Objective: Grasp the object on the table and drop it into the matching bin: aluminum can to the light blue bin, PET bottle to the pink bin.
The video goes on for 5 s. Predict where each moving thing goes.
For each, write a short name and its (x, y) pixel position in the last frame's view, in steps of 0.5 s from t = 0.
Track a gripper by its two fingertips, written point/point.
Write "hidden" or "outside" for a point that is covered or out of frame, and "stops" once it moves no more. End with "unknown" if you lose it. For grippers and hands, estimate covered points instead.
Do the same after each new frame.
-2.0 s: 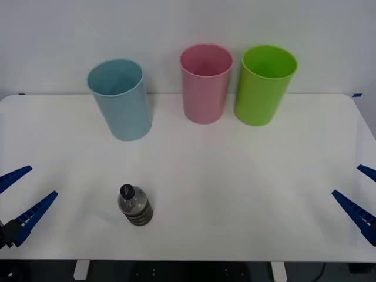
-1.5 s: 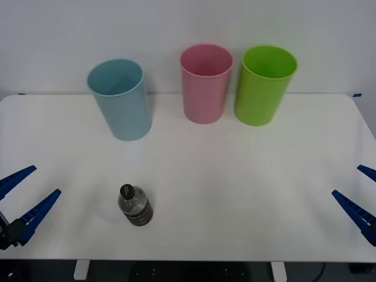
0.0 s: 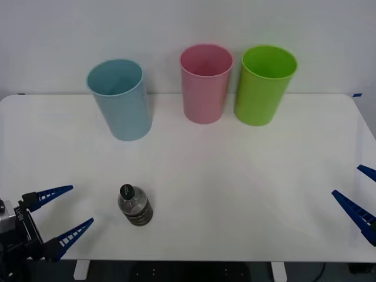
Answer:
PET bottle with black cap: (136, 206) (136, 206) (136, 206) (136, 206) (136, 206) (136, 205) (136, 205) (129, 202) (120, 194) (106, 180) (100, 159)
robot's left gripper: (90, 217)/(71, 187) (103, 225)/(85, 193) (117, 227)/(100, 195) (133, 224)/(115, 192) (142, 219)/(125, 188) (149, 216)/(132, 186) (147, 209)/(137, 191) (140, 201)/(137, 196) (130, 192)/(126, 187) (114, 177)/(110, 173) (103, 159)/(99, 155)

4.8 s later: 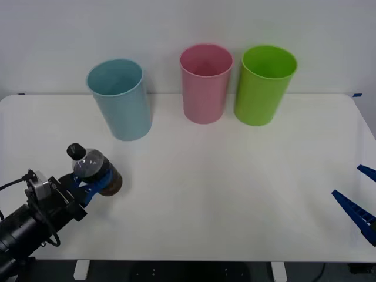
PET bottle with black cap: (97, 171) (105, 142) (114, 112) (126, 72) (146, 47) (168, 31) (183, 22) (198, 13) (208, 8) (206, 32) (204, 73)
robot's left gripper: (106, 167)/(102, 163) (109, 141)/(104, 138) (127, 108)/(122, 105) (137, 67)/(132, 65) (157, 43)/(151, 42) (178, 28)/(173, 27) (194, 16)/(189, 15) (211, 11)/(205, 9) (214, 8)/(207, 6) (224, 9)/(198, 2) (227, 13)/(193, 5)

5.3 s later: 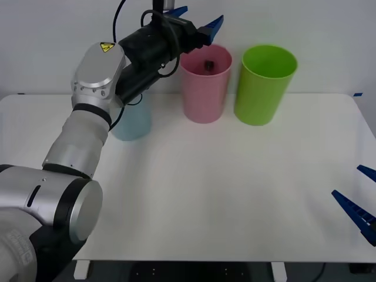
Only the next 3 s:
robot's left gripper: (219, 15)/(186, 7) (201, 27)/(169, 18) (174, 44)/(144, 33) (135, 77)/(108, 61) (98, 118)/(74, 95) (66, 158)/(44, 130) (53, 185)/(32, 158)

